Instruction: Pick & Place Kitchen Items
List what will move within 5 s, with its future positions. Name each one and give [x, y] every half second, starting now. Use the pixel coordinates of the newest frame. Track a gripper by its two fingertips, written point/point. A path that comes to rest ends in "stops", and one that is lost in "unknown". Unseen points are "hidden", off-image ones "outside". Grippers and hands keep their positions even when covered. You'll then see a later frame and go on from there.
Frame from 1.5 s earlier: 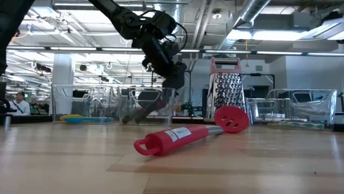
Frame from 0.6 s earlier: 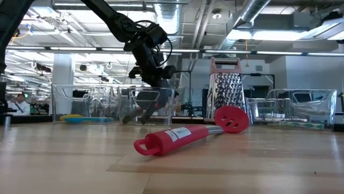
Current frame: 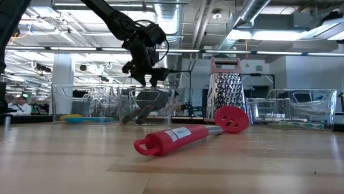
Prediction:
robot's left gripper: [145, 85]/[154, 88] [149, 48]/[156, 46] outside outside outside outside outside outside outside outside outside
robot's right gripper: outside outside outside outside outside outside [234, 50]/[234, 50] [231, 84]/[231, 84] [230, 100]/[226, 101] [230, 101]/[222, 104] [241, 118]/[234, 119]

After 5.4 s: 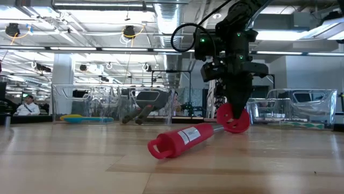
red slotted spoon: [200, 133] [174, 109] [162, 92] [159, 91] [152, 82] [154, 86] [161, 71] [168, 57] [142, 10] [112, 4] [112, 4]
robot's left gripper: outside [134, 21]/[137, 14] [150, 68]/[155, 59] [164, 86]/[170, 77] [163, 99]/[169, 89] [165, 95]/[166, 93] [166, 94]/[167, 93] [178, 64]/[179, 63] outside outside outside
robot's right gripper: [234, 119]/[233, 119] [229, 106]/[229, 106] [223, 88]/[223, 89] [221, 88]/[221, 89] [214, 81]/[214, 81] [216, 82]/[216, 82] [225, 77]/[223, 79] [227, 34]/[226, 37] outside outside outside

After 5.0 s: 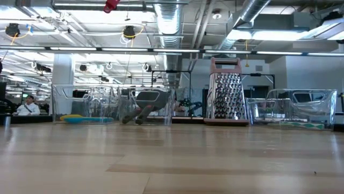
red slotted spoon: [112, 4] [125, 9] [123, 36] [113, 56] [102, 83] [99, 100] [98, 105] stops
robot's left gripper: outside [138, 8]/[138, 8] [123, 42]/[124, 42] [114, 62]/[115, 62] [102, 89]/[102, 89] [96, 94]/[101, 92] [119, 52]/[122, 45] [128, 2]/[128, 1] outside outside outside

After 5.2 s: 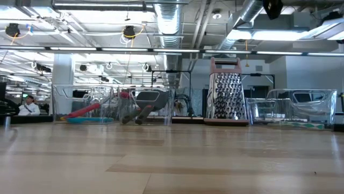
wide grey turner with black handle: hidden hidden hidden hidden [71, 129] [81, 104] [70, 131] [78, 131] [120, 125] [147, 123] [164, 124]
robot's left gripper: outside outside outside outside [63, 119]/[63, 119] [151, 137]/[151, 137] [148, 88]/[148, 88] [59, 105]/[59, 105] [84, 136]/[84, 136] [163, 134]/[163, 134] [177, 91]/[177, 91]
robot's right gripper: outside [237, 4]/[237, 4] [237, 3]/[237, 3] [237, 3]/[237, 3] [237, 3]/[237, 3] [239, 2]/[239, 2] [239, 2]/[239, 3] [239, 3]/[239, 3] [239, 4]/[239, 4] stops

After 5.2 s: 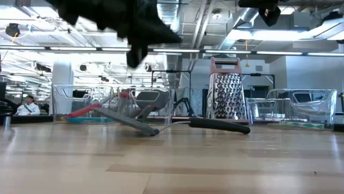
wide grey turner with black handle: [171, 124] [171, 124] [171, 124] [171, 124] [171, 124] [171, 124] [171, 122] [175, 117] [183, 71] [194, 49] [198, 31]
robot's left gripper: [181, 45]/[181, 45] outside outside outside outside outside outside outside outside outside [154, 12]/[157, 6]
robot's right gripper: [239, 5]/[239, 5] outside [209, 29]/[209, 29] [212, 71]/[209, 75] [221, 121]/[214, 122] [218, 131]/[214, 130] [217, 131]/[214, 130] [218, 125]/[216, 125] [214, 78]/[213, 80] [218, 58]/[220, 59] [216, 49]/[220, 49]

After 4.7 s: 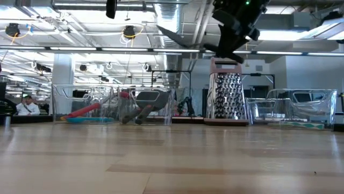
wide grey turner with black handle: [198, 46] [198, 20] [200, 6] [207, 8] [205, 7] [204, 6] [200, 6] [196, 6] [187, 8] [179, 7] [169, 10]
robot's left gripper: outside [162, 21]/[166, 13] [172, 18]/[178, 4] [185, 3]/outside [186, 1]/outside outside outside outside outside outside [166, 9]/[166, 9]
robot's right gripper: [217, 57]/[221, 57] [212, 39]/[216, 39] [210, 22]/[215, 22] [207, 17]/[212, 16] [206, 14]/[210, 13] [202, 13]/[206, 13] [202, 13]/[206, 13] [201, 13]/[205, 13] [201, 13]/[208, 14] outside outside

